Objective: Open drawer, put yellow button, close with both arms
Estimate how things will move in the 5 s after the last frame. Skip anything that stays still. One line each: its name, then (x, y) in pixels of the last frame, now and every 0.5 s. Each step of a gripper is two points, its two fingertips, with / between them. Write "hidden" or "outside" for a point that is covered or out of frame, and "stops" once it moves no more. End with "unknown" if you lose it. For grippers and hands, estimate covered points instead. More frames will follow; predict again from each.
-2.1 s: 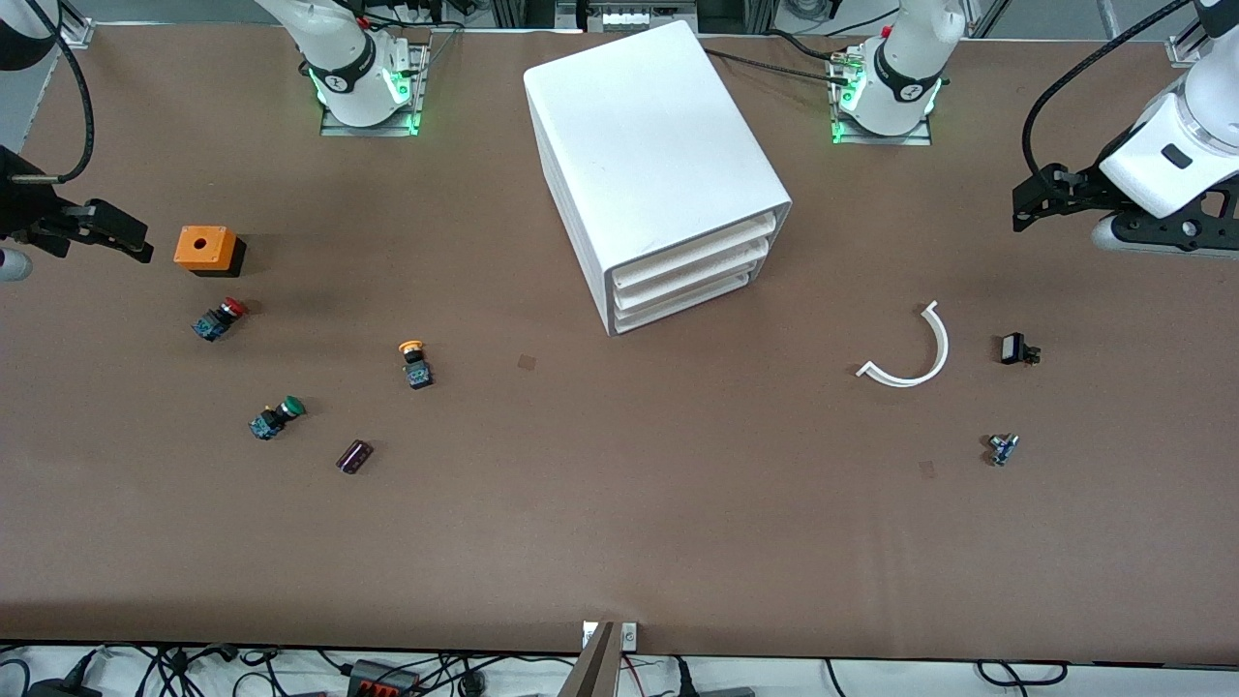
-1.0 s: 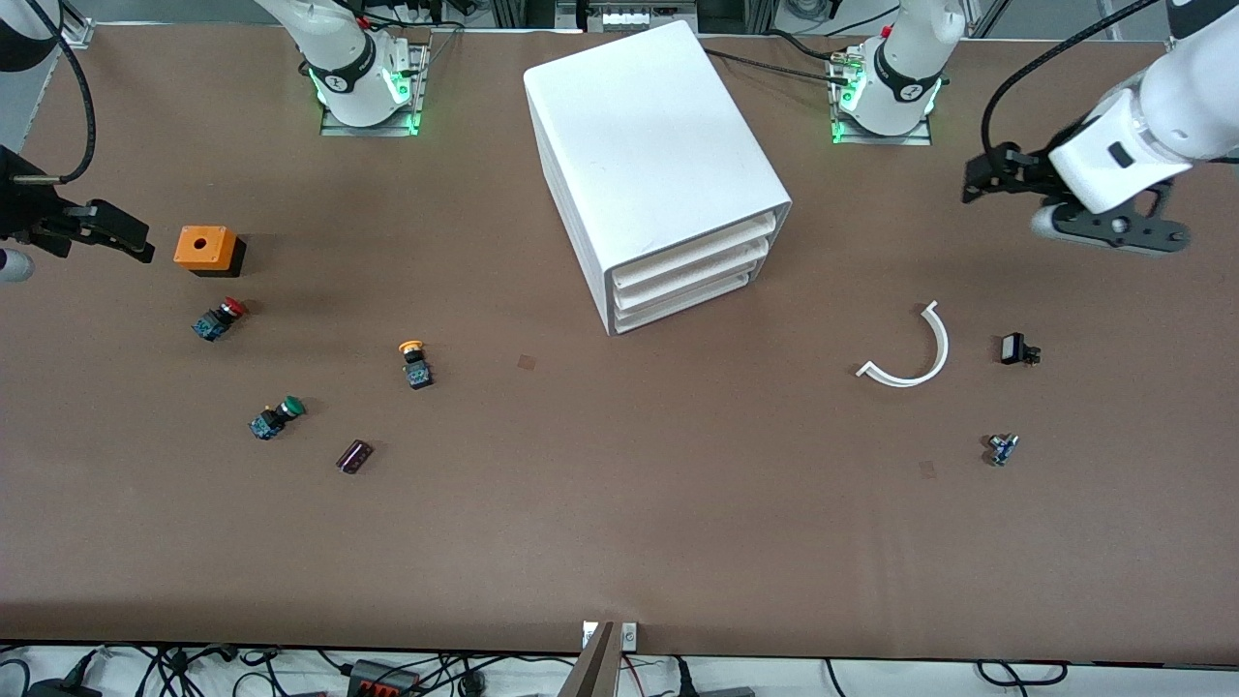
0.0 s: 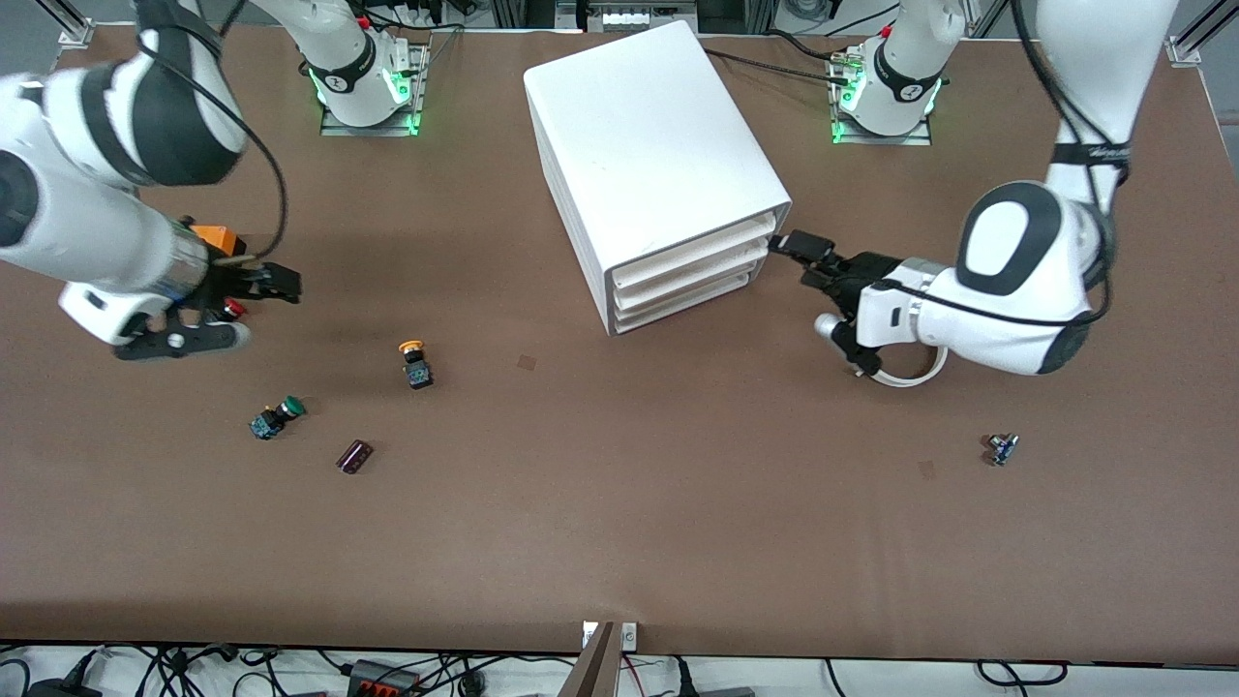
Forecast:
white drawer: (664, 180) (664, 180) (664, 180) (670, 193) (688, 231) (705, 267) stops
robot's left gripper: (769, 244)/(798, 275) (720, 245)/(726, 279) (701, 235)/(704, 249) (707, 247)/(708, 250) (742, 306)/(743, 309) (758, 317)/(761, 336) (822, 298)/(850, 325) (919, 312)/(980, 339) (1003, 328)/(1083, 334) stops
robot's right gripper: (227, 306)/(294, 298) (314, 345)/(369, 327) (360, 365)/(410, 346) (382, 373)/(429, 354) (387, 373)/(433, 355) (398, 372)/(435, 356) (404, 369)/(429, 359) (400, 382)/(422, 373) (395, 374)/(421, 363) (492, 320)/(521, 312) (560, 292)/(588, 284)

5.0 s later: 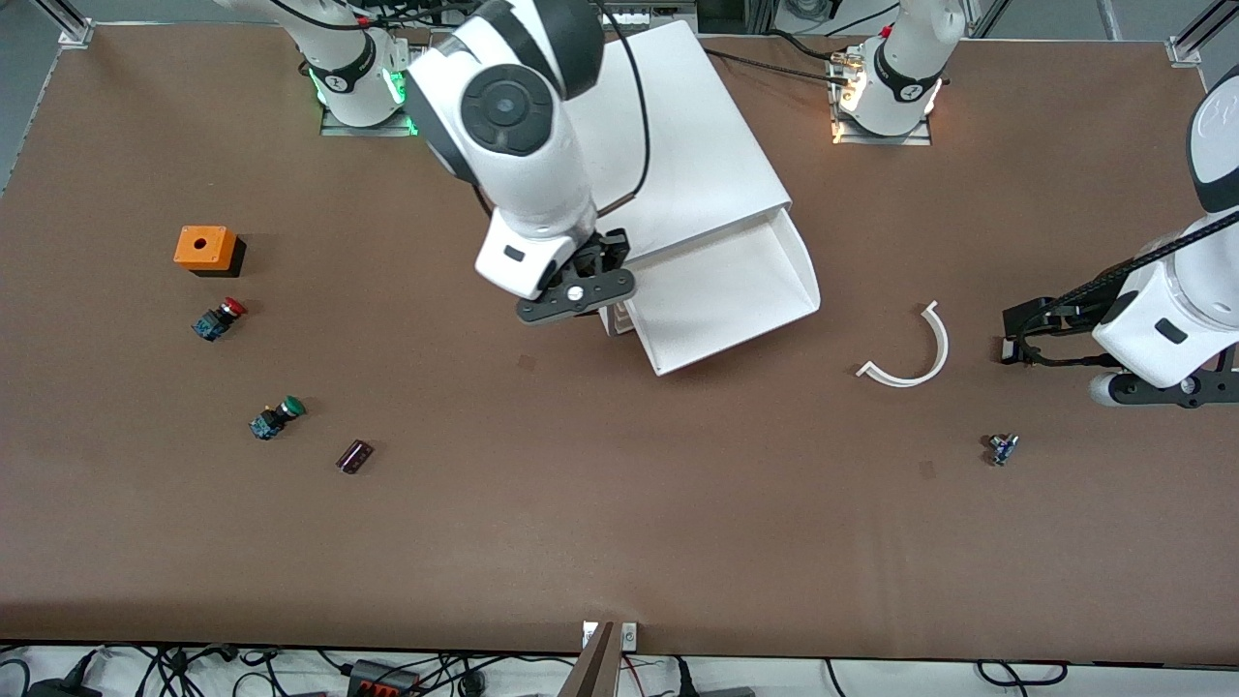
yellow push button: hidden hidden (643, 277) (663, 291) (683, 296) (701, 304) (710, 302) stops
robot's left gripper: (1010, 332)/(1091, 329) (1010, 331)/(1091, 329) (1010, 331)/(1091, 329) (1005, 330)/(1085, 328) (1005, 330)/(1085, 328) (1005, 330)/(1085, 328) (1005, 330)/(1085, 328) (1005, 330)/(1085, 328) (1005, 330)/(1085, 328) (1004, 325)/(1084, 323) (910, 348)/(983, 342)
robot's right gripper: (565, 292)/(593, 284) (595, 285)/(623, 278) (624, 278)/(651, 271) (649, 293)/(677, 285) (668, 297)/(695, 289) (689, 306)/(714, 298) (691, 306)/(722, 297) (677, 305)/(738, 286) (604, 310)/(673, 297) (492, 354)/(563, 351) (332, 394)/(403, 400)

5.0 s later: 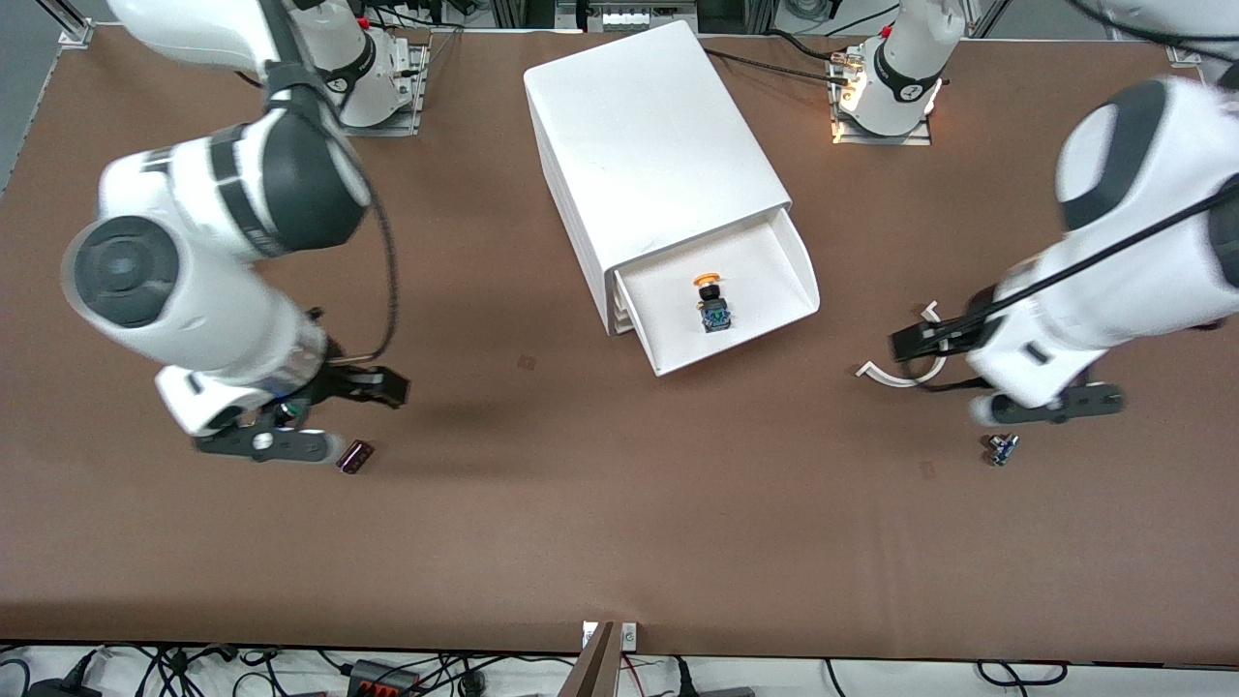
yellow push button: (712, 302) (712, 302) (712, 302) (696, 276) (679, 240) hidden hidden hidden hidden hidden hidden
white drawer: (705, 267) (705, 267) (705, 267) (690, 241) (674, 204) (668, 189) (665, 182) stops
robot's left gripper: (899, 352)/(970, 346) (777, 394)/(839, 381) (716, 364)/(774, 350) (700, 334)/(757, 319) (680, 287)/(734, 272) (673, 280)/(727, 264) (694, 297)/(750, 282) (834, 351)/(898, 345) (992, 337)/(1066, 338) (1008, 253)/(1088, 255) (1016, 253)/(1096, 258)
robot's right gripper: (321, 395)/(393, 401) (219, 392)/(291, 405) (137, 378)/(207, 392) (44, 330)/(118, 340) (17, 300)/(97, 306) (43, 283)/(121, 288) (49, 270)/(126, 274) stops

